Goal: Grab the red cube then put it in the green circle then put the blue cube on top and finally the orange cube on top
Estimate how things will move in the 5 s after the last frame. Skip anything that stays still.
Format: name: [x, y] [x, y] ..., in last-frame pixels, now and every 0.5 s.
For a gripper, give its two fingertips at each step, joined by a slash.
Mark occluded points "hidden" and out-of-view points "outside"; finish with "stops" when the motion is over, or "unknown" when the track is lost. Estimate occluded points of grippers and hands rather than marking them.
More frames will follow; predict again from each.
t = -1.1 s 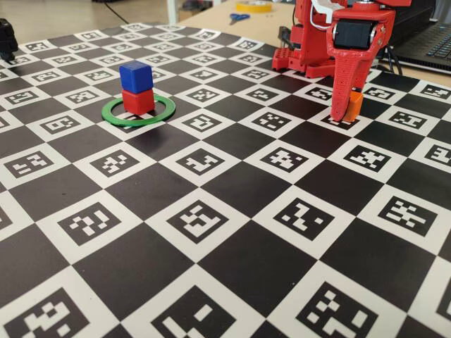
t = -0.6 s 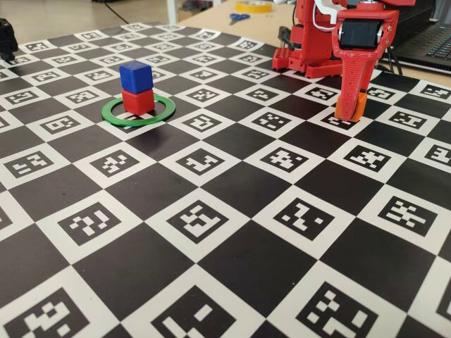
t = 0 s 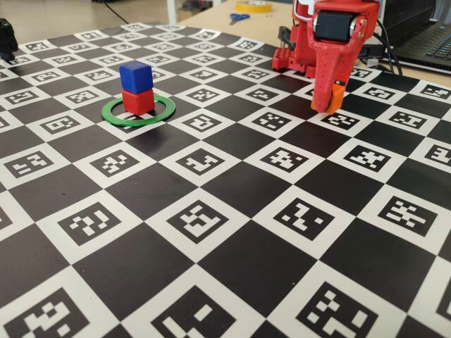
orange cube: [328, 98] [285, 65] [233, 37] [177, 20] [143, 31] [134, 42] [131, 45] [129, 47] [134, 52] stops
red robot gripper: [321, 112]/[333, 103] [273, 79]/[293, 68] [218, 51]/[245, 41] [160, 33]/[188, 27] [126, 44]/[155, 39] [117, 55]/[148, 49] [114, 58]/[145, 52] [112, 61]/[143, 55] [117, 65]/[148, 58] [118, 66]/[149, 58] [109, 67]/[152, 58]

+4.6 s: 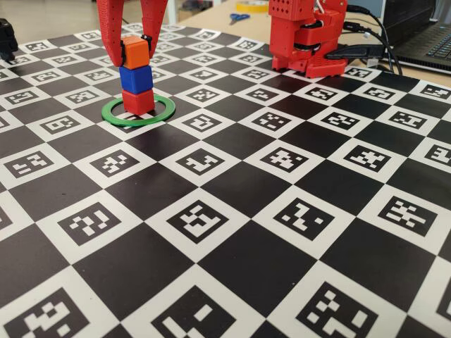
red robot gripper: [118, 66]/[149, 58] [106, 67]/[152, 58] [99, 67]/[154, 58] outside outside outside [195, 27]/[198, 27] [216, 70]/[220, 70] [240, 85]/[244, 85] stops

